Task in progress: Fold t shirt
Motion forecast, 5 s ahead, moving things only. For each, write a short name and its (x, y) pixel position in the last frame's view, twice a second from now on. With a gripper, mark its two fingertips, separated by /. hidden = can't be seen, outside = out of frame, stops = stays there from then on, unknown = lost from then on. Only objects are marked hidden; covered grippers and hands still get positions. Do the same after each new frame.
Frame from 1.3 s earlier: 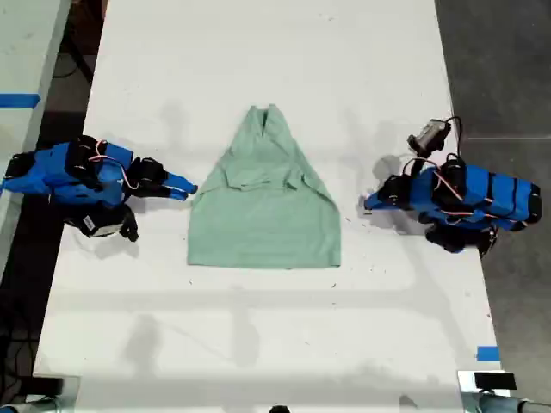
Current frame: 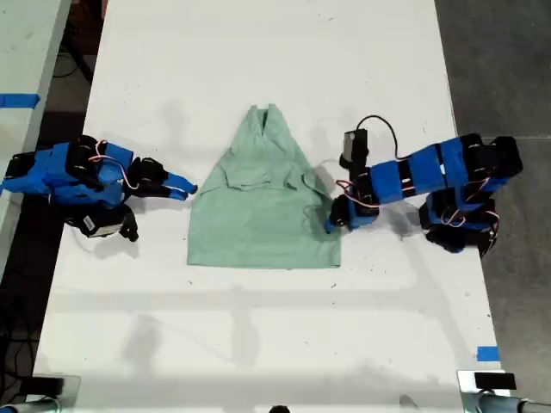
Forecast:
robot's right gripper: (345, 224)/(360, 225) (338, 228)/(339, 228) (303, 218)/(304, 218) (279, 229)/(284, 228) (305, 210)/(307, 210) (360, 212)/(361, 212) (373, 221)/(374, 221) (368, 216)/(369, 217) stops

